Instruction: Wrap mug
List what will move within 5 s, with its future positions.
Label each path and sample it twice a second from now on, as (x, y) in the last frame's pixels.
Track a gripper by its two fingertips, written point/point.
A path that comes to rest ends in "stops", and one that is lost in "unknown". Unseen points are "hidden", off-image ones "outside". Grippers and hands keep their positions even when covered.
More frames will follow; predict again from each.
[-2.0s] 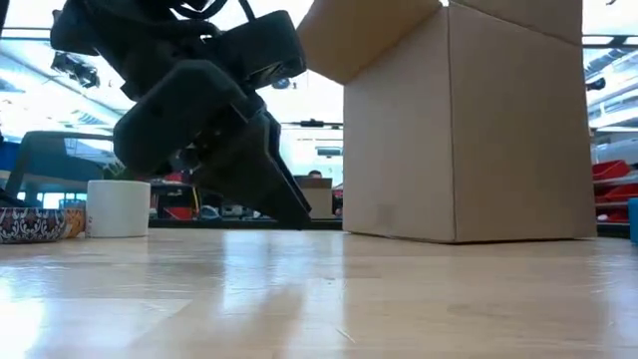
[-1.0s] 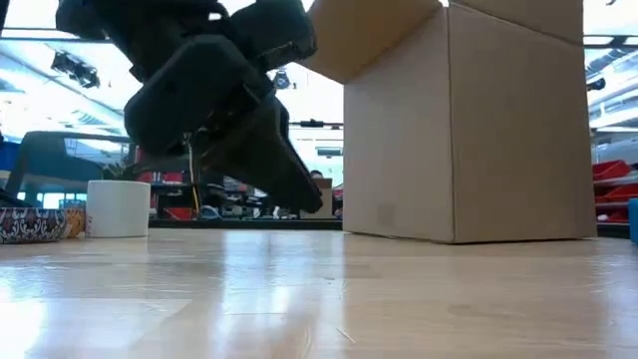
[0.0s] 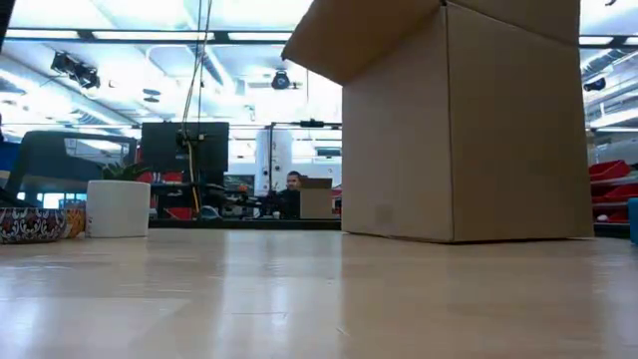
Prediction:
brown cardboard box: (457, 116) (457, 116) (459, 118) (469, 118) (500, 118) (521, 118) (524, 124) stops
left gripper: outside outside outside outside outside outside outside (431, 52)/(441, 42) outside outside (318, 34)/(321, 28)
right gripper: outside outside outside outside outside outside outside (476, 10)/(480, 6) (477, 33)/(485, 31) outside outside

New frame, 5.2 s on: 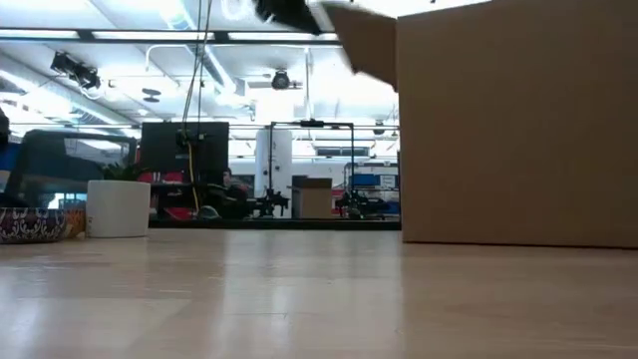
brown cardboard box: (524, 122) (511, 120) (485, 120) (483, 120) (483, 120) (495, 118) (521, 118) (523, 118) stops

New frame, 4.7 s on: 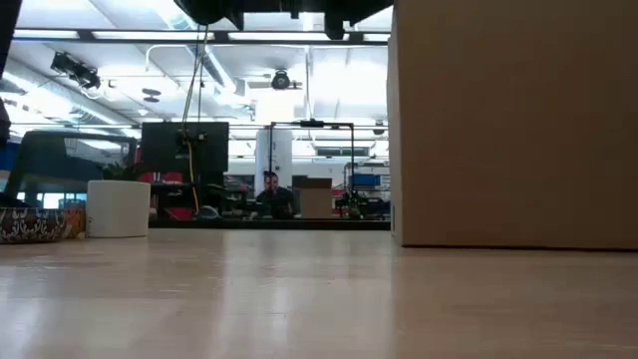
brown cardboard box: (525, 118) (526, 118) (526, 118) (526, 118) (526, 118) (522, 118) (511, 118) (481, 119) (474, 120) stops
left gripper: outside (417, 8)/(417, 0) (417, 8)/(417, 0) (417, 8)/(417, 0) (416, 8)/(416, 0) (406, 10)/(406, 1) outside (264, 10)/(265, 3) outside outside outside

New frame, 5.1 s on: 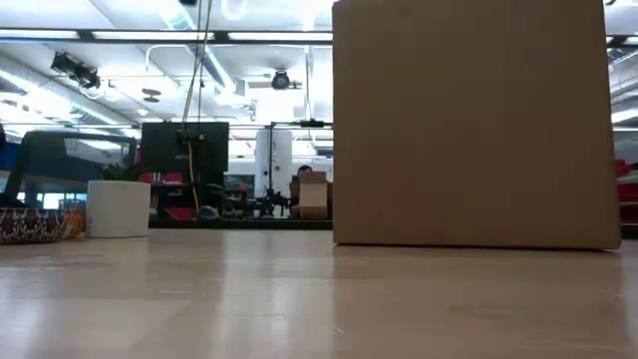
brown cardboard box: (474, 120) (474, 120) (456, 121) (439, 123) (426, 123) (413, 124) (403, 125) (398, 126) stops
left gripper: outside (223, 33)/(221, 12) (206, 50)/(206, 33) (189, 68)/(190, 54) (183, 79)/(183, 65) (176, 91)/(175, 76) (172, 100)/(170, 86) stops
right gripper: outside outside outside (550, 52)/(544, 124) (533, 59)/(529, 126) (517, 66)/(514, 128) (501, 77)/(506, 131) (489, 96)/(510, 137) (485, 103)/(511, 138) (487, 97)/(511, 134) (489, 106)/(516, 143)

